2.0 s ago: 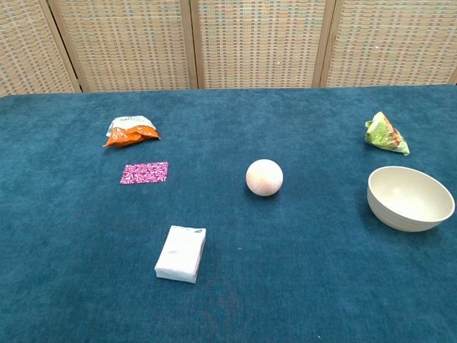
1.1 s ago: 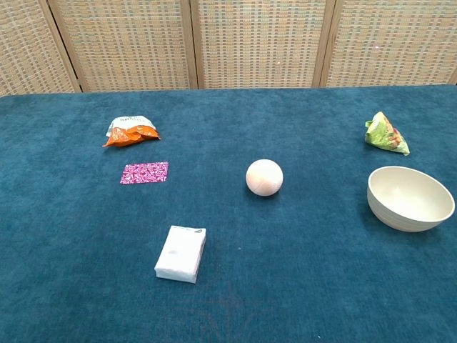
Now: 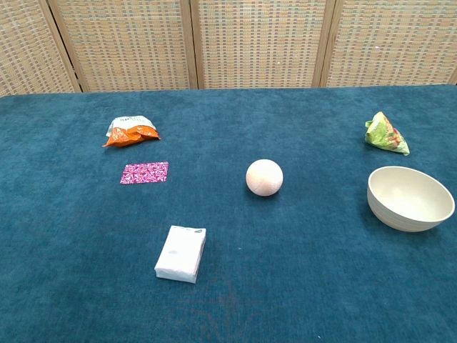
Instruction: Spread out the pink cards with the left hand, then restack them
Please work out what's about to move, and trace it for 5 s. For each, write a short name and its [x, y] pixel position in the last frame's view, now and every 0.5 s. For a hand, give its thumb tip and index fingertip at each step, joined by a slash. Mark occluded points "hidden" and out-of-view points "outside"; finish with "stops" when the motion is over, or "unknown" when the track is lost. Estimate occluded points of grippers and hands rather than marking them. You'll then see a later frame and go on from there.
pink patterned card: [144, 173] [144, 173] [144, 173] [144, 173] [144, 173] [139, 173] [125, 175] [94, 177] [63, 179] [57, 179] [57, 179]
pink patterned card: [144, 173] [144, 173] [144, 173] [144, 173] [144, 173] [141, 173] [134, 174] [124, 174] stops
left robot hand: outside [0, 139]/[23, 116] [51, 156]/[95, 142] [94, 182]/[127, 169] [123, 179]/[150, 168] [126, 185]/[152, 171] [108, 190]/[136, 174] [76, 194]/[105, 177] [42, 194]/[76, 177] [77, 166]/[112, 150] [107, 174]/[134, 158]

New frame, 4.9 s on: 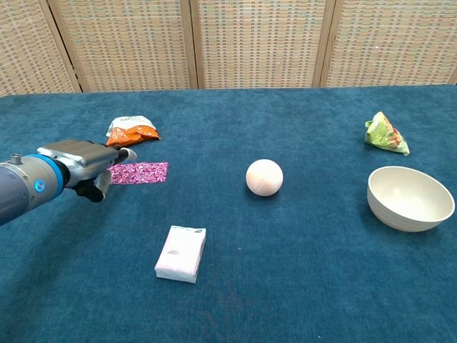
pink patterned card: [124, 174] [124, 174] [119, 177] [113, 187] [107, 202] [99, 207] [95, 210] stops
left robot hand: [107, 173]/[135, 157] [108, 177]/[131, 162] [104, 188]/[130, 172] [94, 199]/[123, 182] [85, 209]/[117, 184] [88, 183]/[114, 131] [104, 157]/[122, 104] [119, 169]/[134, 127] [128, 179]/[140, 143] [135, 184]/[145, 153] [139, 187]/[147, 158]

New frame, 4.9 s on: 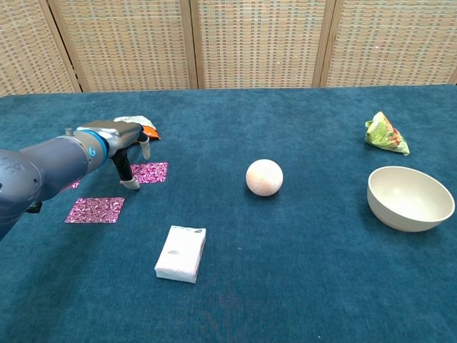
pink patterned card: [144, 173] [144, 173] [144, 173] [144, 173] [144, 173] [144, 173] [144, 173] [144, 173] [142, 171] [133, 164] [102, 156]
left robot hand: [139, 187]/[148, 158] [139, 188]/[145, 157] [139, 189]/[145, 157] [139, 189]/[145, 158] [139, 189]/[144, 160] [139, 189]/[142, 162] [138, 189]/[140, 162] [138, 189]/[140, 164] [136, 186]/[138, 160] [125, 177]/[128, 154] [91, 167]/[96, 148]

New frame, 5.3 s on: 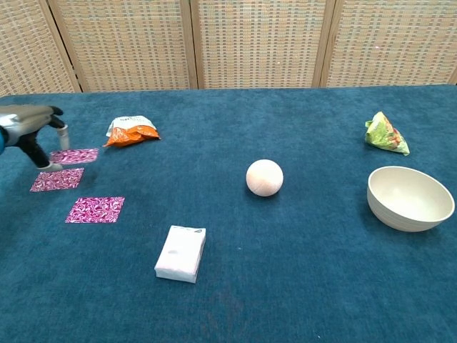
pink patterned card: [73, 156] [34, 162] [45, 179] [45, 179] [45, 179] [45, 179] [45, 179] [45, 179] [45, 179] [45, 179] hidden
left robot hand: [61, 168]/[66, 149] [22, 174]/[24, 154] [27, 179]/[34, 150] [35, 180]/[43, 150] [69, 195]/[82, 161] [81, 230]/[100, 193] [72, 223]/[87, 186] [70, 220]/[80, 185] [82, 222]/[89, 186] [90, 223]/[97, 188] [95, 225]/[104, 192]

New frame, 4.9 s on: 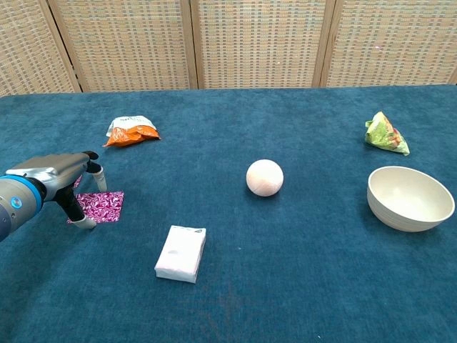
pink patterned card: [96, 207] [97, 209] [97, 209] [97, 209] [97, 209] [96, 207] [89, 199] [76, 184] [54, 168] [40, 163] [39, 168]
left robot hand: [95, 225]/[104, 191] [96, 225]/[104, 194] [96, 226]/[104, 195] [96, 227]/[103, 196] [96, 226]/[103, 196] [95, 224]/[101, 194] [88, 214]/[94, 185] [74, 198]/[80, 171] [53, 181]/[58, 155] [41, 176]/[43, 150] [40, 182]/[41, 156]

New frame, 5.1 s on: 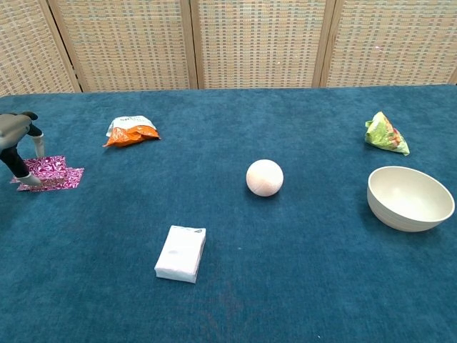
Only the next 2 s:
pink patterned card: [39, 169] [48, 176] stops
left robot hand: [40, 183]/[41, 157] [43, 180]/[49, 144] [43, 176]/[51, 131] [41, 169]/[50, 109] outside

